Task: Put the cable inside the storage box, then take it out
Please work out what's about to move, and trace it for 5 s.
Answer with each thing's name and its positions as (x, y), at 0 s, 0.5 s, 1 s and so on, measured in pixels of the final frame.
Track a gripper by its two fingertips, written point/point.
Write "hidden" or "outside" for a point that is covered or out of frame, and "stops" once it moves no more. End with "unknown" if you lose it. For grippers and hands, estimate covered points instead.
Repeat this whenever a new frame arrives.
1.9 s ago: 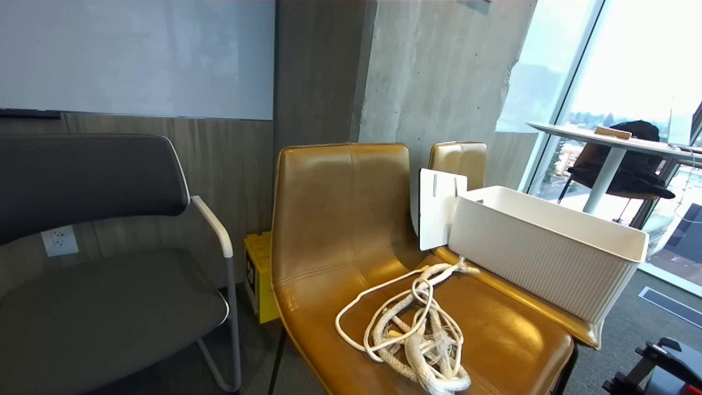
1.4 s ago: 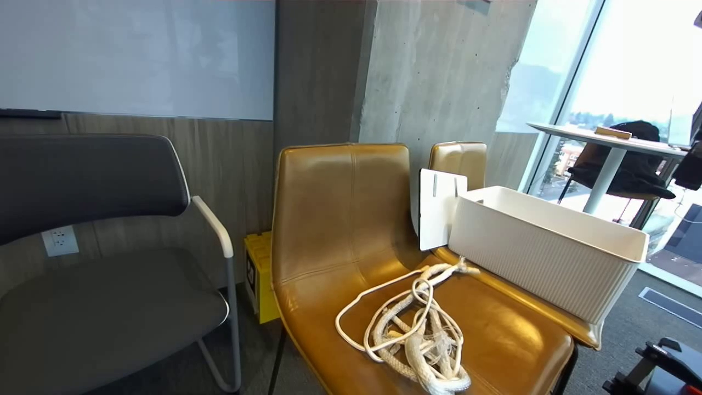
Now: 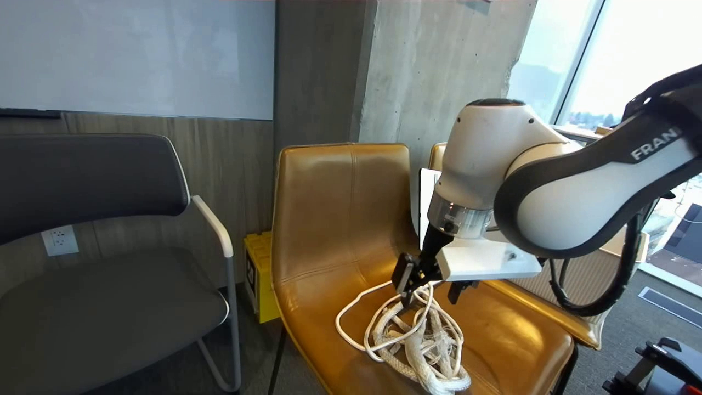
white rope cable bundle: (412, 327) (412, 327) (415, 332) (417, 335) (424, 313) (453, 240) (510, 168) (554, 113) (589, 105) (569, 120) (542, 137)
gripper: (449, 300)/(406, 304) (438, 322)/(399, 331) (431, 327)/(411, 336) (423, 336)/(423, 336) (433, 290)/(433, 290) (468, 190)/(468, 190) (525, 93)/(525, 93) (588, 24)/(588, 24) (632, 10)/(632, 10) (596, 75)/(596, 75) (551, 62)/(551, 62)

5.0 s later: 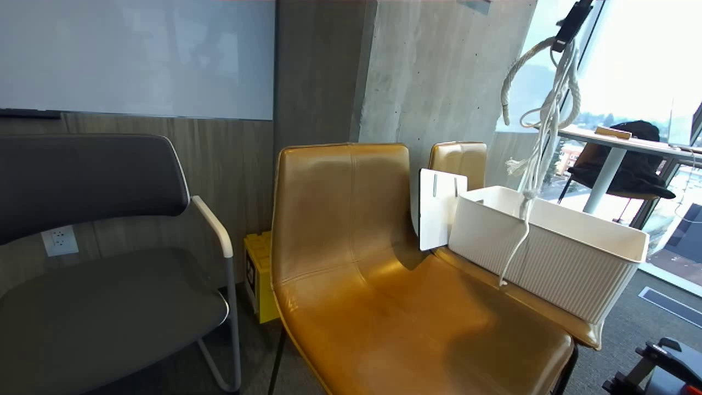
white rope cable bundle: (542, 137) (538, 121) (561, 129) (587, 157) (584, 179) (574, 245) (570, 272) stops
gripper: (551, 62)/(551, 62) (552, 26)/(552, 26) (584, 32)/(584, 32) (612, 77)/(612, 77) (605, 100)/(605, 100) (599, 107)/(601, 107) (591, 110)/(606, 111) (597, 151)/(640, 156) (597, 205)/(664, 220) (568, 243)/(627, 264) (578, 259)/(640, 277)

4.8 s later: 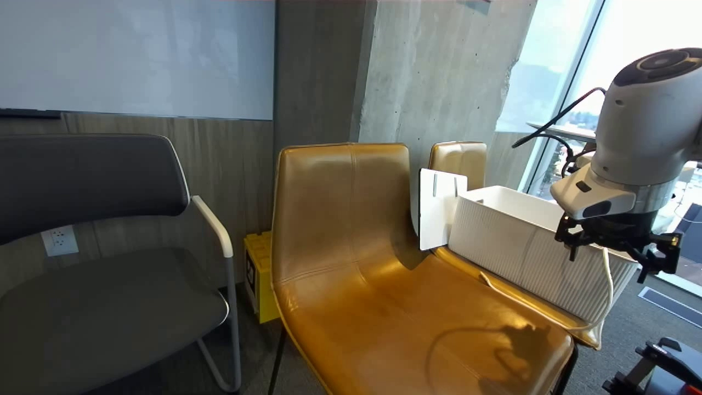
white rope cable bundle: (570, 272) (570, 272) (570, 272) (558, 270) (548, 244) (552, 208) (562, 186) (555, 196) (547, 215) (548, 232) hidden
gripper: (575, 257)/(637, 276) (582, 264)/(642, 280) (585, 271)/(617, 280) (587, 261)/(589, 262) (574, 195)/(575, 195) (589, 118)/(590, 118) (606, 85)/(607, 85) (582, 114)/(583, 115) (562, 153)/(563, 153) (554, 195)/(555, 196) (553, 202)/(564, 208)

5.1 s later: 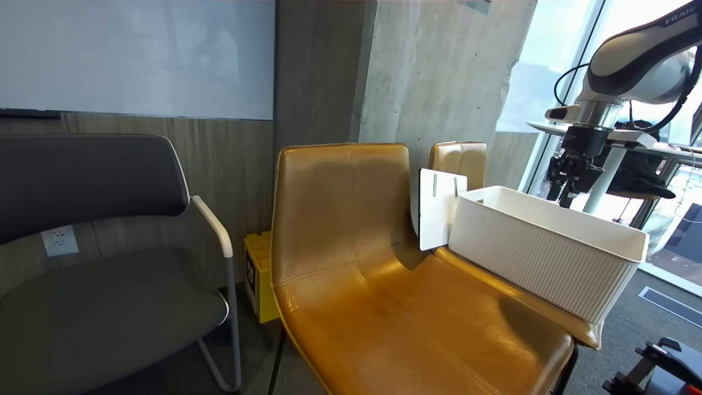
white rope cable bundle: hidden hidden hidden hidden hidden (532, 244) (538, 218) (527, 166) (496, 111) (424, 144) (421, 164)
gripper: (552, 202)/(565, 208) (538, 215)/(561, 228) (523, 243)/(545, 259) (516, 264)/(537, 280) (518, 265)/(528, 274) (527, 246)/(530, 249) (543, 190)/(546, 192) (545, 107)/(548, 110) (522, 8)/(527, 10) outside (456, 1)/(462, 2)

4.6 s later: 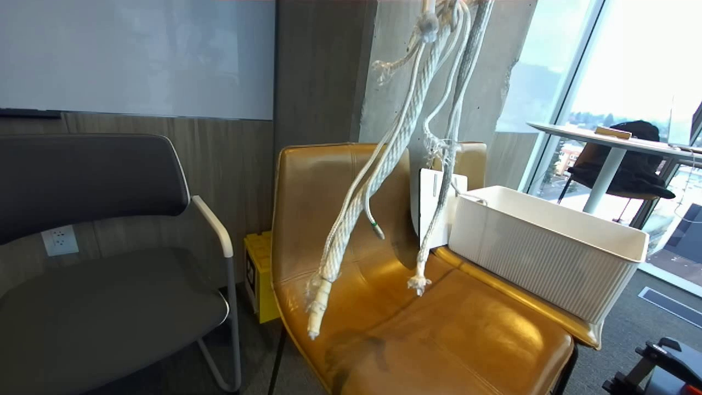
white rope cable bundle: (408, 154) (425, 166) (441, 179) (428, 241) (411, 309) (409, 318) stops
gripper: outside (454, 11)/(460, 12) (474, 79)/(479, 80) (468, 116)/(474, 118) (466, 129)/(494, 138) (480, 144)/(521, 158) (479, 191)/(517, 206) (472, 205)/(507, 220) (477, 211)/(496, 219) (485, 215)/(486, 216) (465, 222)/(467, 223)

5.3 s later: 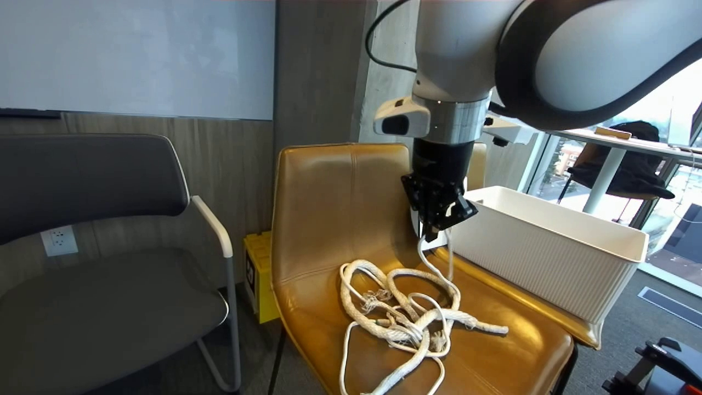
gripper: (430, 236)/(431, 237) (392, 255)/(394, 257) (402, 227)/(403, 229) (416, 201)/(417, 202) (439, 188)/(442, 194) (448, 168)/(462, 188) (449, 162)/(468, 185) (449, 162)/(468, 185) (449, 162)/(468, 185) (449, 162)/(468, 185) (451, 176)/(473, 204)

